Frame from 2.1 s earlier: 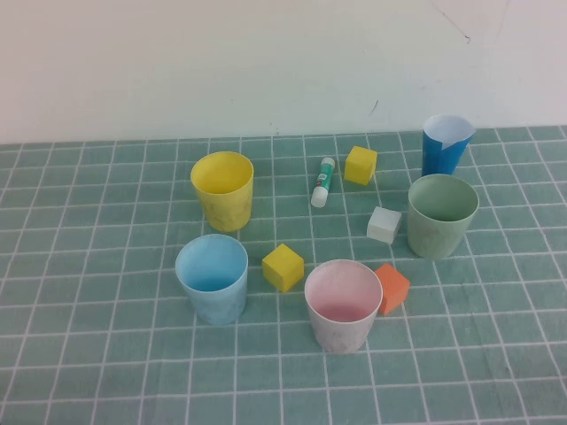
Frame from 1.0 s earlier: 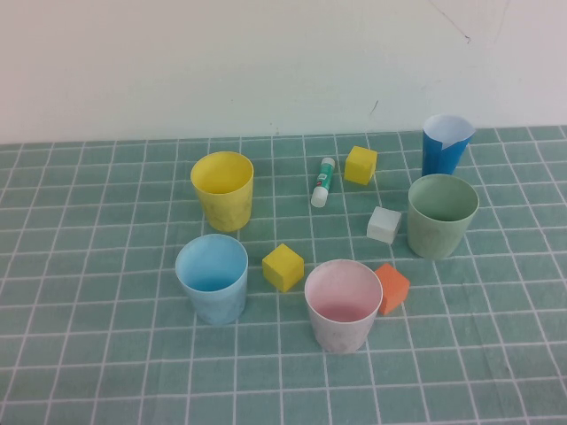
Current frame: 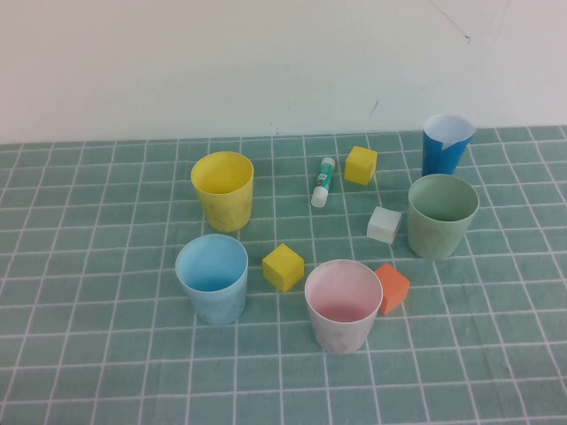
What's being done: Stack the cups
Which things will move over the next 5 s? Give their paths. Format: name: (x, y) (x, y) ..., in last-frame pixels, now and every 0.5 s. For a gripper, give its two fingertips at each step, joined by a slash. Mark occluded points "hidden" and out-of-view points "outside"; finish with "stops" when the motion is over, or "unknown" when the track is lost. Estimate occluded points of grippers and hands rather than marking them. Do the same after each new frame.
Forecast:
robot's left gripper: outside outside outside outside outside outside outside outside outside (131, 287)/(131, 287) (185, 254)/(198, 258)

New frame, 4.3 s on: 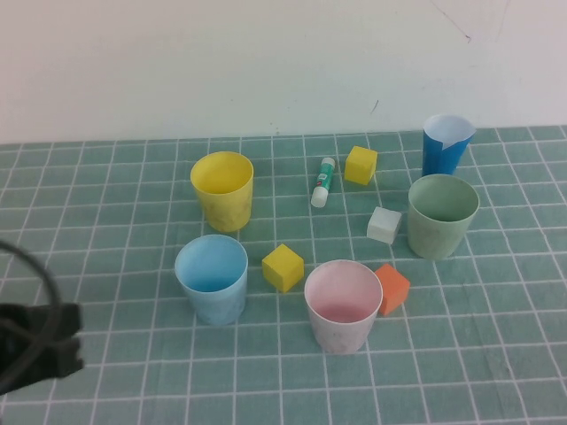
light blue cup: (213, 278) (214, 277) (216, 275) (217, 274) (209, 192) (212, 158) (224, 181) stops
green cup: (441, 216) (441, 216) (441, 216) (441, 216) (441, 216) (441, 216) (441, 216) (441, 216) (441, 216) (438, 217) (422, 227)
robot's left gripper: (70, 317)/(70, 317) (181, 253)/(182, 253) (177, 251)/(212, 258) (208, 272)/(210, 272) (185, 115)/(187, 115) (200, 148)/(205, 150) (153, 93)/(155, 94) (35, 34)/(35, 34) outside outside outside
robot's right gripper: outside outside outside outside outside outside outside (530, 236)/(530, 236) (466, 193)/(486, 170) (449, 205)/(479, 183) (435, 208)/(437, 207)

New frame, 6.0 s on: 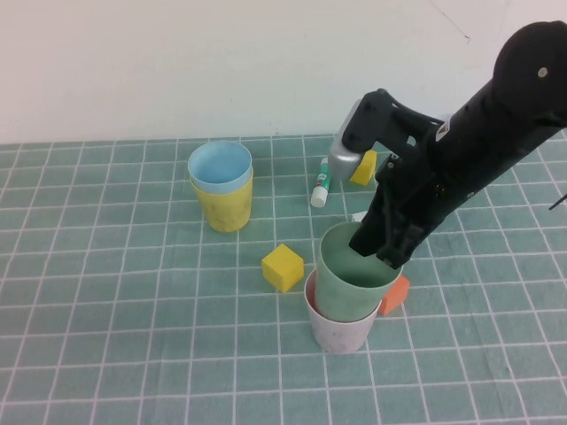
light blue cup: (222, 181) (222, 181) (222, 181) (223, 181) (225, 183) (234, 185) (241, 187) (243, 188) (236, 192) (220, 193) (219, 194)
green cup: (354, 273) (344, 293) (323, 251) (252, 92) (250, 129) (247, 155) (248, 167) (250, 169) (239, 173) (217, 173) (216, 172)
pink cup: (343, 305) (341, 306) (312, 264) (236, 99) (236, 136) (241, 165) (245, 177) (246, 179) (237, 182) (218, 183) (217, 183)
yellow cup: (223, 192) (223, 192) (223, 192) (224, 192) (226, 193) (233, 195) (237, 198) (238, 199) (233, 204) (221, 205) (221, 205)
robot's right gripper: (358, 247)/(359, 245) (344, 277)/(353, 256) (321, 272)/(322, 269) (242, 73)/(244, 70) (250, 120)/(251, 117) (246, 136)/(250, 127) (238, 134)/(247, 115) (229, 133)/(239, 115) (215, 154)/(224, 136) (199, 162)/(208, 143) (216, 93)/(218, 87)

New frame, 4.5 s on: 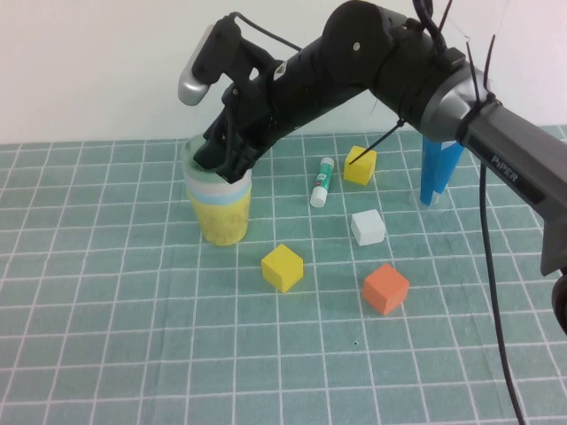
robot's right gripper: (199, 162)/(208, 143) (216, 93)/(218, 87) outside outside outside outside outside outside outside outside outside

